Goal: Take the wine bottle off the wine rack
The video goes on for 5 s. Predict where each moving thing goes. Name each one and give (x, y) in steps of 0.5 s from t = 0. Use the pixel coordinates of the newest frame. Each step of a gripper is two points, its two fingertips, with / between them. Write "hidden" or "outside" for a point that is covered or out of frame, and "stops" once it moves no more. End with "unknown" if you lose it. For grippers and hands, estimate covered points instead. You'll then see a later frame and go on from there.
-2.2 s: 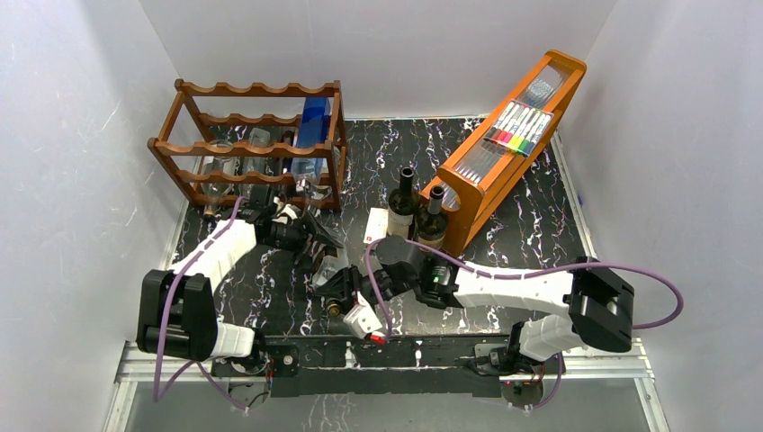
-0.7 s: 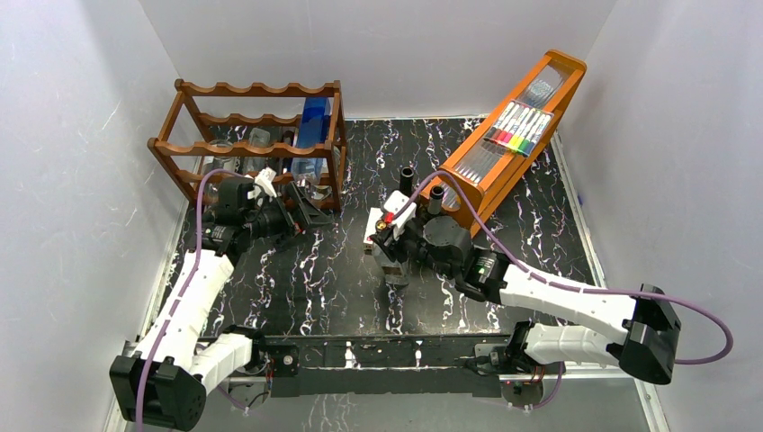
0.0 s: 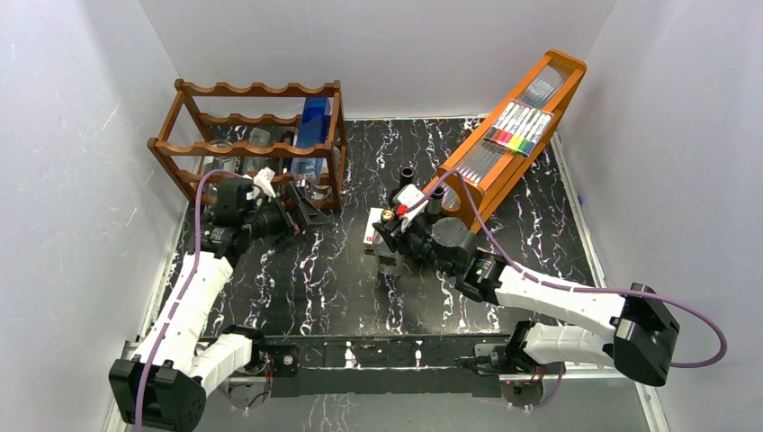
square blue bottle: (310, 141) (310, 141) (310, 141) (310, 141) (310, 141) (310, 141) (310, 141) (310, 141) (310, 144) (308, 154) (306, 168)
left gripper: (331, 221)/(306, 232) (331, 220)/(303, 231) (326, 216)/(298, 229) (304, 208)/(283, 219) (309, 192)/(293, 206) (319, 180)/(308, 196) (322, 179)/(310, 193) (324, 181)/(306, 190) (319, 187)/(300, 194) (314, 205)/(297, 213) (309, 220)/(294, 228)
right gripper: (376, 227)/(390, 242) (376, 226)/(393, 242) (373, 232)/(395, 249) (378, 229)/(401, 249) (388, 225)/(411, 248) (396, 223)/(418, 249) (397, 223)/(418, 249) (398, 224)/(420, 250) (400, 225)/(421, 251) (394, 224)/(416, 249) (373, 198)/(384, 243)

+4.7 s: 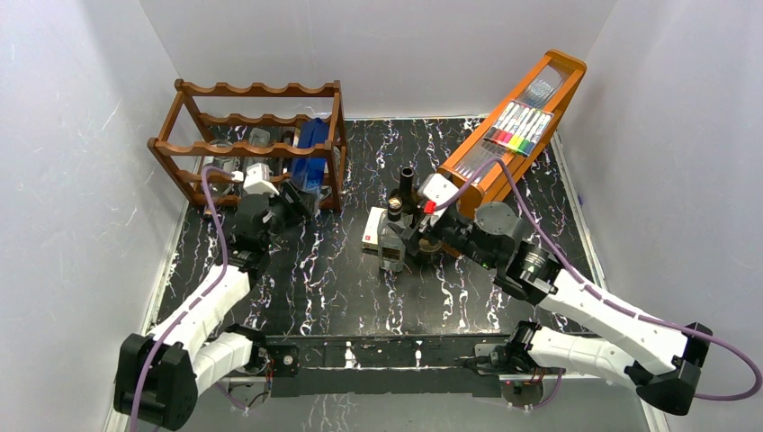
square blue bottle: (308, 160) (306, 173) (303, 180) (302, 182) (301, 184) (298, 188) (295, 194) (293, 196) (286, 205) (285, 222) (314, 246)
left gripper: (314, 212)/(297, 221) (307, 225)/(292, 232) (304, 230)/(290, 238) (300, 232)/(286, 240) (297, 233)/(282, 241) (294, 232)/(279, 241) (291, 231)/(273, 240) (269, 230)/(248, 240) (250, 229)/(230, 239) stops
right gripper: (390, 226)/(412, 249) (363, 182)/(368, 239) (323, 173)/(336, 227) (304, 183)/(327, 218) (297, 188)/(322, 215) (294, 189)/(317, 212) (291, 189)/(312, 209) (290, 189)/(311, 209) (288, 192)/(304, 218) (295, 208)/(304, 238) (323, 233)/(325, 264)

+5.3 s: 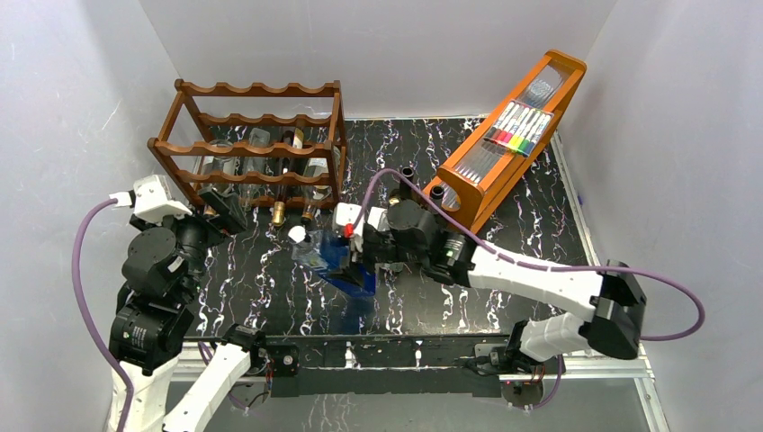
square blue bottle: (337, 264) (384, 273) (405, 268) (416, 261) (426, 255) stops
left gripper: (246, 227)/(225, 237) (257, 227)/(237, 236) (273, 222)/(253, 231) (287, 219)/(268, 227) (294, 222)/(275, 228) (296, 223)/(277, 229) (300, 223)/(281, 230) (300, 223)/(280, 232) (257, 215)/(242, 233) (253, 218)/(242, 232) (253, 210)/(243, 224)
right gripper: (343, 246)/(340, 278) (394, 262)/(389, 293) (411, 260)/(409, 291) (417, 257)/(419, 286) (423, 254)/(432, 283) (426, 254)/(435, 280) (462, 220)/(441, 262) (414, 198)/(431, 232) (383, 190)/(396, 218) (383, 187)/(397, 216) (386, 189)/(402, 217)

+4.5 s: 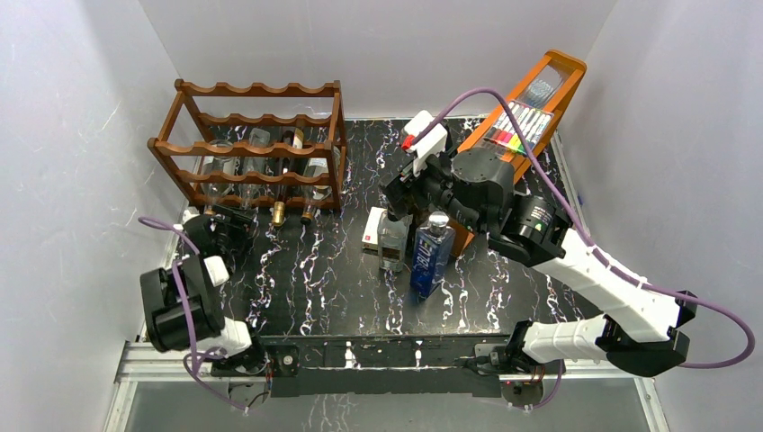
round clear glass bottle: (252, 165) (251, 167) (249, 172) (245, 188) (241, 199) (237, 207) (229, 210) (227, 220) (234, 221) (242, 222) (253, 229)
left gripper: (253, 218)/(242, 232) (253, 210)/(243, 224) (249, 208)/(241, 222) (238, 221)/(231, 233) (236, 230)/(227, 242) (233, 235)/(224, 248) (224, 227)/(212, 240) (224, 233)/(209, 244) (230, 228)/(218, 241) (236, 222)/(228, 236) (247, 219)/(239, 232)
right gripper: (383, 187)/(397, 216) (386, 189)/(402, 217) (389, 190)/(407, 218) (385, 191)/(403, 219) (373, 196)/(392, 222) (361, 200)/(381, 224) (355, 202)/(376, 226) (346, 204)/(368, 228) (339, 205)/(362, 228) (333, 205)/(356, 229) (327, 207)/(351, 230)

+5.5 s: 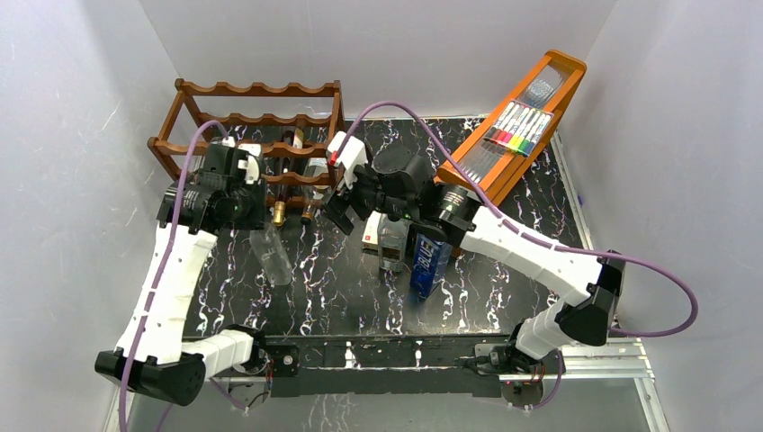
round clear glass bottle: (269, 249) (299, 239) (329, 234) (344, 232) (353, 231) stops
left gripper: (265, 220)/(249, 226) (295, 218)/(279, 222) (328, 211)/(311, 214) (348, 202)/(331, 206) (356, 204)/(339, 206) (359, 211)/(338, 210) (346, 212)/(324, 210) (295, 206)/(274, 212) (275, 206)/(258, 224) (280, 211)/(267, 233) (281, 210)/(271, 230)
right gripper: (323, 211)/(347, 234) (334, 206)/(358, 230) (362, 199)/(387, 229) (380, 198)/(404, 231) (390, 198)/(412, 232) (390, 198)/(412, 232) (390, 198)/(412, 232) (388, 202)/(412, 235) stops

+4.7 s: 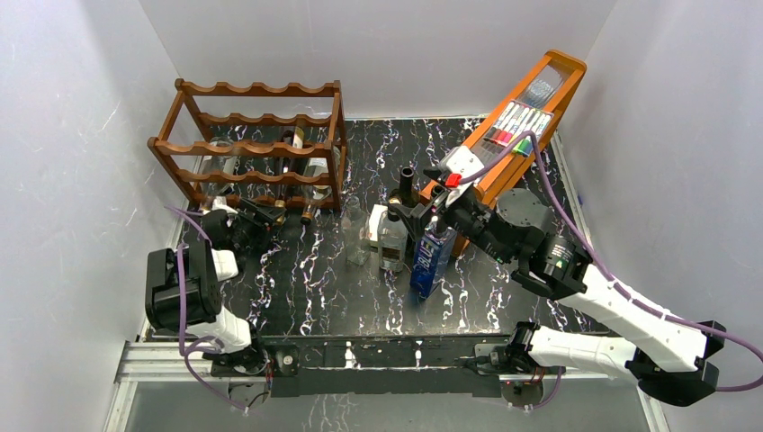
dark wine bottle with gold foil: (286, 168) (286, 168) (286, 170) (284, 182) (285, 184) (285, 184) (283, 189) (280, 195) (278, 202) (275, 207) (271, 215)
left gripper: (281, 211)/(269, 234) (281, 209)/(272, 226) (281, 212)/(273, 228) (275, 224)/(268, 240) (277, 222)/(269, 239) (279, 220)/(270, 237) (277, 223)/(268, 241) (275, 228)/(264, 248) (273, 235)/(262, 257) (273, 236)/(262, 257) (268, 239)/(257, 257)
right gripper: (391, 205)/(415, 239) (390, 205)/(414, 239) (396, 205)/(420, 239) (392, 205)/(416, 239) (391, 205)/(415, 239) (392, 205)/(416, 239) (387, 208)/(411, 240) (382, 210)/(406, 242) (377, 208)/(400, 238) (373, 211)/(390, 233) (351, 209)/(371, 229)

